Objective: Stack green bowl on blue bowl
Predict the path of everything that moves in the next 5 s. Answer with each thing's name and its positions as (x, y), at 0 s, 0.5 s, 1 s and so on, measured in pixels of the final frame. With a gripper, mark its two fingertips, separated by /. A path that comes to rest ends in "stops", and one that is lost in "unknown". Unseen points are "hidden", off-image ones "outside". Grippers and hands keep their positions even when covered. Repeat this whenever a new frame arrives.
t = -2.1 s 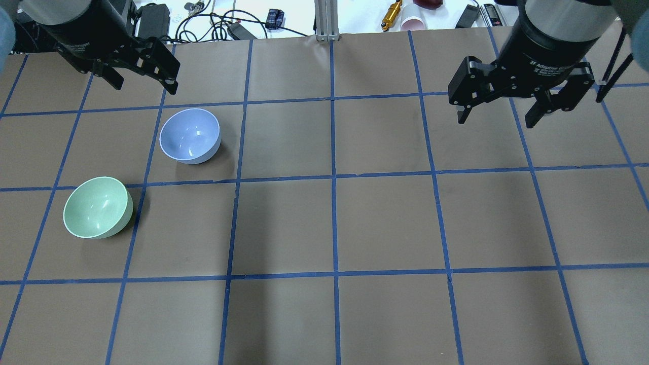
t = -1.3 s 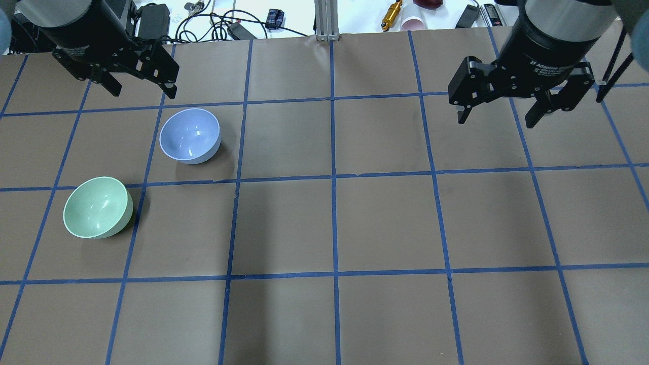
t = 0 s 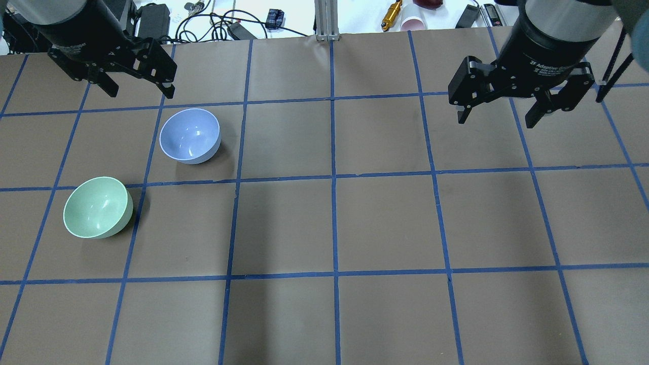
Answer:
robot's left gripper: (118, 93)/(170, 94) (118, 93)/(170, 94) (101, 98)/(152, 96) (66, 119)/(113, 116) (45, 161)/(88, 153) (30, 185)/(69, 175) (35, 196)/(71, 189) (46, 199)/(80, 195) (56, 206)/(89, 203) (58, 208)/(90, 207) (62, 214)/(93, 212)

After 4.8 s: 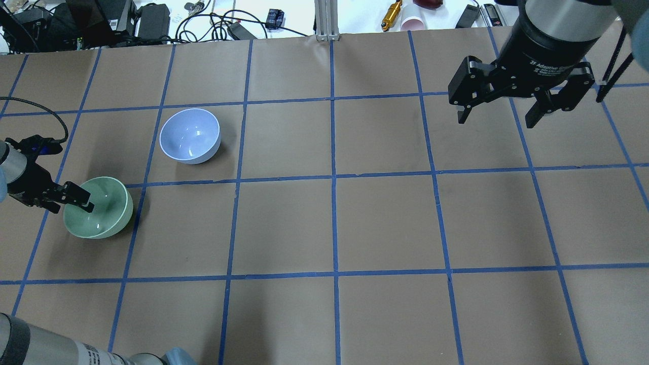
green bowl: (98, 208) (98, 208) (98, 208) (97, 210) (94, 214) (94, 214) (94, 207) (92, 191) (89, 160) (108, 137) (141, 120)
robot's left gripper: (60, 211)/(92, 209) (61, 217)/(92, 216) (65, 221)/(95, 220) (76, 222)/(91, 221) (82, 222)/(86, 222) (82, 222)/(86, 222) (83, 215)/(86, 215) (74, 201)/(76, 201) (67, 171)/(69, 170) (93, 149)/(95, 148) (125, 134)/(128, 133)

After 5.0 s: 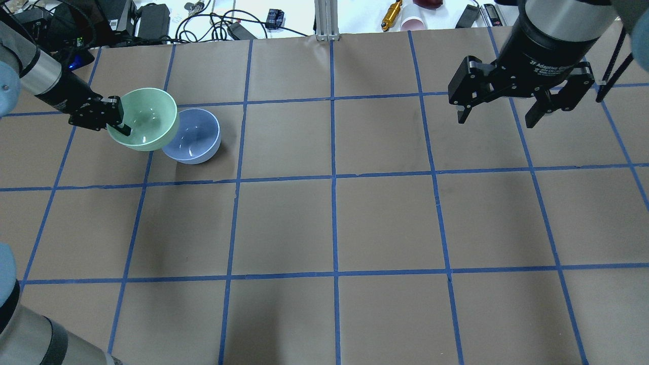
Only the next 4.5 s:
green bowl: (143, 120) (165, 114) (171, 115) (175, 118) (182, 127) (186, 131) stops
robot's left gripper: (127, 133)/(130, 132) (150, 127)/(152, 127) (155, 128)/(157, 128) (156, 130)/(159, 129) (143, 131)/(170, 121) (146, 114)/(179, 106) (150, 103)/(191, 102) (141, 97)/(189, 99) (142, 99)/(194, 101) (141, 105)/(192, 107)

